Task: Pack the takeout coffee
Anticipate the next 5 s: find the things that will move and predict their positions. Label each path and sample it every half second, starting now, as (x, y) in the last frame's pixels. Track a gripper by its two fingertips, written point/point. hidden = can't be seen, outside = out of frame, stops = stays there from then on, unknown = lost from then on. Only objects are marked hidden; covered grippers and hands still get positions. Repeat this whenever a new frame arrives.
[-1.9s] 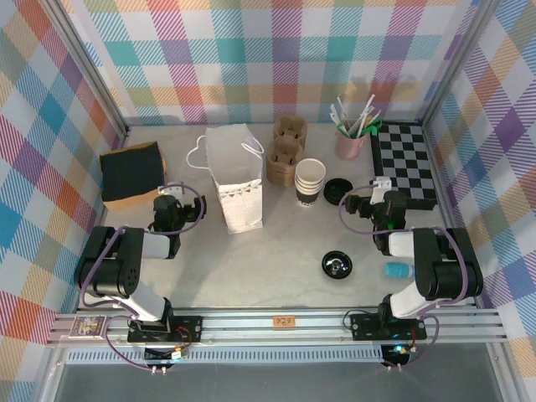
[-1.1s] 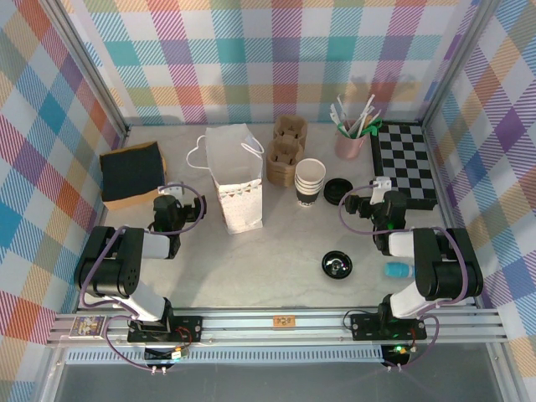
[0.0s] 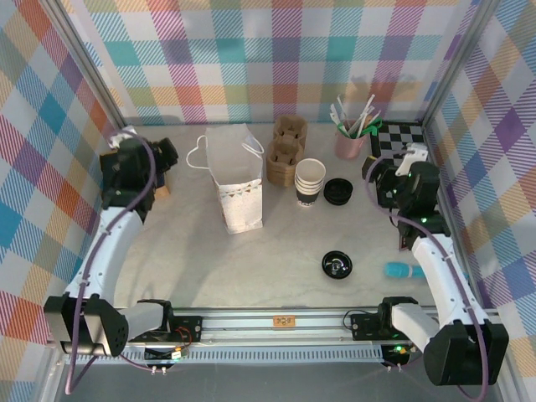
robot's left gripper: (133, 161)/(163, 146) (141, 183)/(168, 164) (159, 195)/(187, 180) (163, 201)/(190, 187) (161, 206)/(189, 193) stops
robot's right gripper: (372, 159)/(402, 165) (362, 153)/(390, 167) (326, 153)/(354, 162) (329, 165)/(346, 169) (316, 167)/(330, 169) (318, 170)/(331, 172) (319, 170)/(330, 172) (321, 171)/(326, 172) stops

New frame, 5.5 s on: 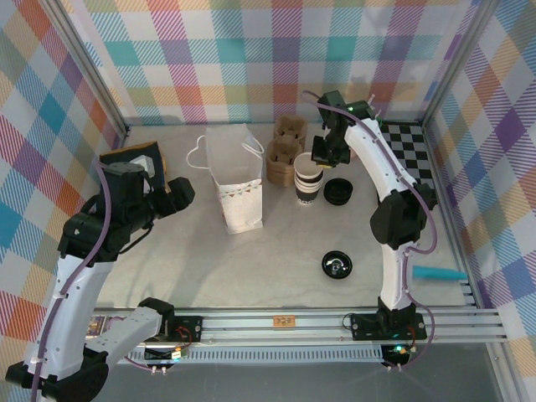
paper coffee cup: (308, 172) (312, 160) (319, 168) (317, 214) (315, 221) (315, 222) (315, 223) (315, 223) (314, 221) stops
robot's left gripper: (159, 200)/(187, 188) (159, 190)/(187, 179) (170, 169)/(198, 163) (243, 173)/(272, 182) (255, 202)/(284, 210) (248, 204)/(277, 211) (245, 203)/(275, 210) (244, 201)/(273, 208) (241, 206)/(270, 212) (235, 206)/(264, 211) (234, 205)/(264, 210)
robot's right gripper: (322, 165)/(323, 165) (323, 159)/(324, 159) (336, 160)/(337, 160) (333, 215)/(334, 215) (329, 213)/(331, 214) (327, 216)/(330, 216) (327, 215)/(339, 217) (337, 232)/(350, 232) (326, 263)/(336, 263) (319, 266)/(329, 266) (320, 267)/(330, 266)

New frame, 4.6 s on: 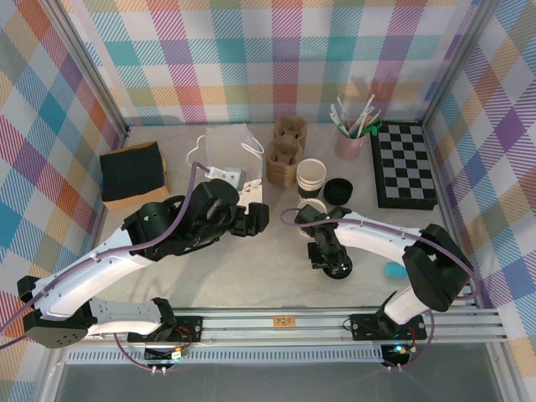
black plastic lid: (337, 265) (337, 265) (337, 265) (341, 264) (341, 255) (334, 229) (323, 181) (322, 142) (324, 110) (325, 103) (323, 100)
robot's left gripper: (234, 206)/(264, 210) (234, 205)/(264, 210) (233, 206)/(263, 211) (232, 206)/(261, 211) (232, 206)/(261, 211) (251, 192)/(280, 196) (268, 179)/(289, 174) (289, 161)/(303, 151) (302, 143)/(308, 127) (312, 124)/(310, 108) (314, 118)/(310, 102)
robot's right gripper: (319, 266)/(329, 266) (320, 266)/(329, 266) (321, 265)/(327, 265) (325, 266)/(330, 266) (325, 257)/(329, 257) (320, 221)/(323, 222) (321, 169)/(322, 171) (326, 122)/(324, 125) (340, 96)/(337, 98) (341, 88)/(337, 90) (337, 88)/(334, 90)

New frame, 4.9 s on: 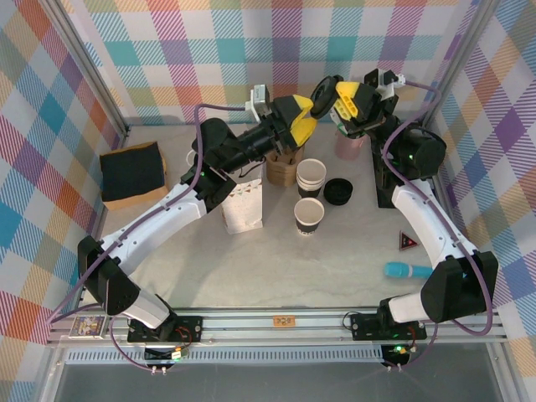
black plastic lid: (325, 97) (317, 109) (309, 121) (304, 128) (300, 134) (301, 136) (302, 139) (303, 140) (303, 141) (309, 152) (320, 174)
robot's left gripper: (314, 119)/(311, 103) (315, 115)/(311, 101) (312, 115)/(309, 104) (309, 116)/(306, 105) (306, 118)/(305, 109) (307, 123)/(307, 115) (308, 127)/(308, 120) (309, 129)/(309, 122) (305, 130)/(305, 116) (297, 141)/(299, 124) (289, 158)/(296, 143)
robot's right gripper: (338, 87)/(335, 89) (334, 95)/(331, 97) (329, 113)/(325, 116) (323, 124)/(318, 128) (320, 127)/(315, 135) (318, 128)/(313, 137) (314, 132)/(311, 141) (313, 134)/(311, 140) (313, 136)/(311, 141) (325, 137)/(323, 142) (326, 163)/(325, 167)

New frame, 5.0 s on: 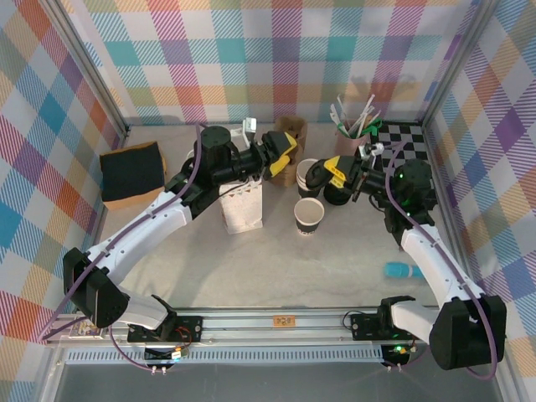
black plastic lid: (320, 174) (316, 188) (312, 202) (312, 200) (313, 206) (311, 207) stops
robot's left gripper: (289, 158)/(296, 144) (287, 180)/(297, 167) (283, 185)/(294, 174) (282, 198)/(296, 192) (280, 216)/(296, 215) (278, 220)/(294, 218) (277, 221)/(293, 220) (277, 221)/(293, 220) (277, 221)/(293, 220) (279, 225)/(296, 224) (268, 228)/(283, 228)
robot's right gripper: (326, 163)/(325, 168) (321, 184)/(319, 189) (317, 191)/(316, 195) (317, 189)/(316, 192) (318, 199)/(318, 201) (313, 204)/(312, 206) (311, 200)/(310, 201) (310, 201)/(309, 203) (310, 204)/(310, 206) (311, 200)/(315, 202) (303, 218)/(315, 215)

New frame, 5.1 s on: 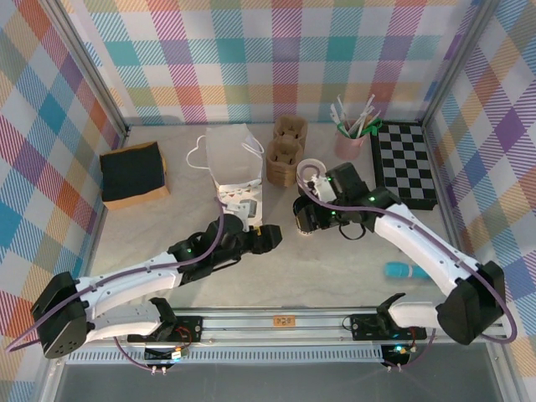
black plastic lid: (308, 209) (308, 209) (308, 209) (308, 209) (308, 209) (307, 210) (307, 210) (308, 208) (311, 199) (303, 189) (296, 178)
robot's left gripper: (265, 230)/(280, 230) (252, 233)/(268, 233) (247, 234)/(262, 234) (246, 235)/(261, 234) (246, 235)/(261, 234) (246, 235)/(261, 234) (246, 235)/(262, 234) (246, 235)/(262, 234) (249, 229)/(264, 228) (273, 205)/(285, 207) (284, 191)/(292, 193)
robot's right gripper: (301, 221)/(314, 217) (294, 220)/(308, 212) (291, 217)/(303, 209) (293, 218)/(304, 211) (295, 218)/(301, 214) (294, 216)/(299, 212) (295, 216)/(299, 213) (296, 212)/(299, 210) (300, 197)/(304, 196) (299, 187)/(300, 187) (298, 176)/(297, 176)

